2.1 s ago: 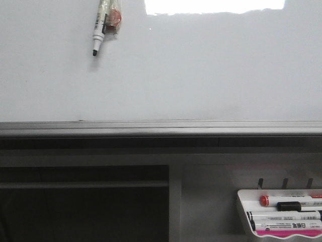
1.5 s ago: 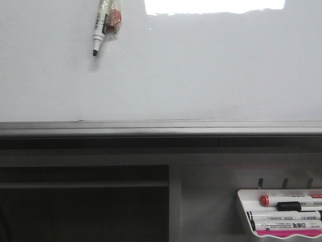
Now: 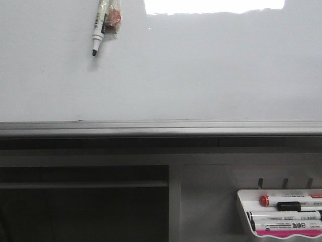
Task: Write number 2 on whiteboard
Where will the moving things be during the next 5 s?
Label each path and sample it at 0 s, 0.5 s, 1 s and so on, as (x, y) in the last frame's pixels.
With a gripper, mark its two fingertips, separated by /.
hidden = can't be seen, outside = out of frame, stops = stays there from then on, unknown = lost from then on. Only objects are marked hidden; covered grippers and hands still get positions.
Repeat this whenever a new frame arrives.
black-tipped white marker with taped red magnet: (104, 19) (104, 19) (104, 19) (104, 19) (104, 18) (145, 30) (185, 42) (186, 41) (188, 39) (188, 38) hidden
left gripper: outside outside (39, 5)/(31, 1) (114, 21)/(99, 22) (114, 27)/(103, 26) (138, 51)/(131, 45) (166, 73)/(160, 63) (170, 69)/(163, 59) (173, 65)/(165, 56) (175, 64)/(166, 54) outside

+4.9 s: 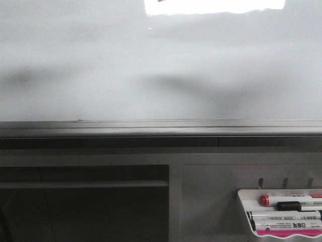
black-tipped white marker with taped red magnet: hidden (196, 0) (211, 4) (247, 2) (226, 49) (254, 48) (245, 29) (192, 6) (184, 4) (190, 7) (116, 5)
right gripper: outside outside outside outside (231, 49)/(242, 56) (269, 38)/(280, 46) outside outside outside outside outside

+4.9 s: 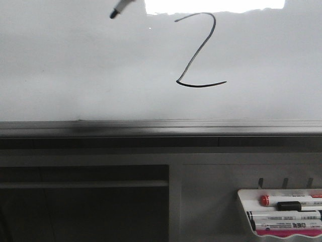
black-tipped white marker with taped red magnet: (123, 3) (87, 14) (118, 24) (117, 26) stops
left gripper: outside (97, 19)/(85, 18) (125, 36)/(114, 34) outside outside outside outside outside outside outside outside

